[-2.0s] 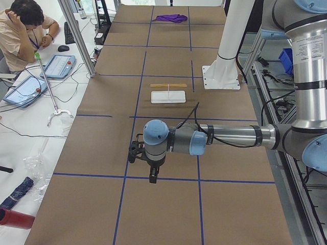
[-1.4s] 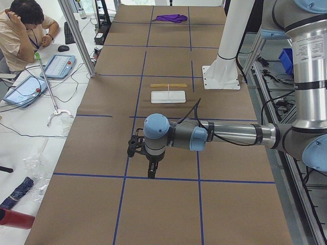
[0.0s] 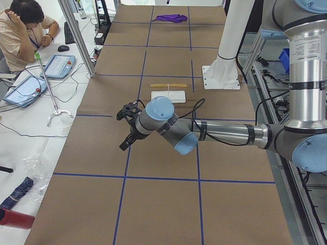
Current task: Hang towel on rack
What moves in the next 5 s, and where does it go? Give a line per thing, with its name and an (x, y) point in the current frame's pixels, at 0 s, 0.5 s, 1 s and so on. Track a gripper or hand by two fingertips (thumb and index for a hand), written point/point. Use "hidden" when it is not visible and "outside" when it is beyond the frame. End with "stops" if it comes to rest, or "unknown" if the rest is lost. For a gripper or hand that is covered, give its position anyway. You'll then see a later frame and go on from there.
purple towel: (172, 18) (172, 18) (172, 18) (172, 18) (172, 18) (171, 19) (170, 19) (159, 24) (153, 39) (151, 48) (152, 51)
hand on the left: (19, 18)/(14, 12) (19, 19)/(13, 13) (19, 19)/(13, 14) (20, 19)/(14, 15) (21, 18)/(17, 16) (30, 34)/(30, 33) (37, 44)/(40, 45) stops
robot's left gripper: (123, 146)/(136, 134) (122, 144)/(136, 132) (122, 143)/(136, 131) (122, 143)/(136, 132) (122, 143)/(136, 132) (122, 143)/(136, 132) (120, 140)/(134, 129) (120, 130)/(134, 120) (120, 108)/(130, 96) (132, 79)/(133, 65) (145, 63)/(141, 52)
robot's right gripper: (169, 6)/(167, 1) (175, 14)/(173, 9) (181, 19)/(178, 15) (183, 21)/(180, 17) (183, 22)/(181, 19) (182, 20)/(182, 20) (175, 14)/(174, 14) (160, 13)/(160, 13) (152, 25)/(152, 25) (152, 38)/(152, 38) (155, 37)/(155, 37)

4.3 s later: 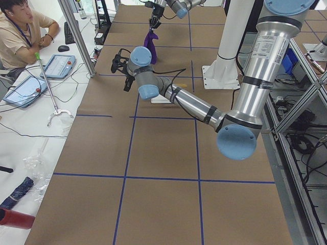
purple towel: (150, 47) (151, 50) (153, 53) (154, 55) (154, 56) (154, 58) (157, 66) (160, 76) (161, 82) (161, 85) (160, 89)
robot's left gripper: (125, 91)/(131, 77) (140, 68)/(138, 56) (150, 57)/(145, 48) (152, 52)/(147, 42) (153, 51)/(149, 44) (152, 47)/(152, 47) (153, 50)/(153, 50) (157, 62)/(157, 62) (163, 81)/(163, 81) (162, 92)/(163, 92) (160, 98)/(160, 98)
robot's right gripper: (152, 34)/(151, 34) (154, 38)/(153, 38) (156, 37)/(156, 37) (156, 36)/(156, 36) (156, 36)/(156, 36) (158, 38)/(157, 38) (164, 33)/(160, 32) (161, 27)/(157, 24) (160, 21)/(156, 17) (163, 14)/(158, 9) (166, 11)/(162, 6)

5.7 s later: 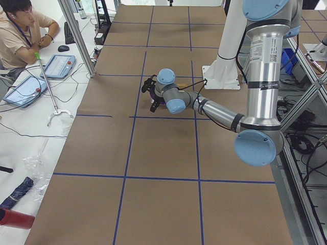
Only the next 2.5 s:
robot's left gripper: (154, 111)/(160, 101) (145, 135)/(150, 123) (139, 168)/(147, 153) (151, 179)/(157, 162) stops

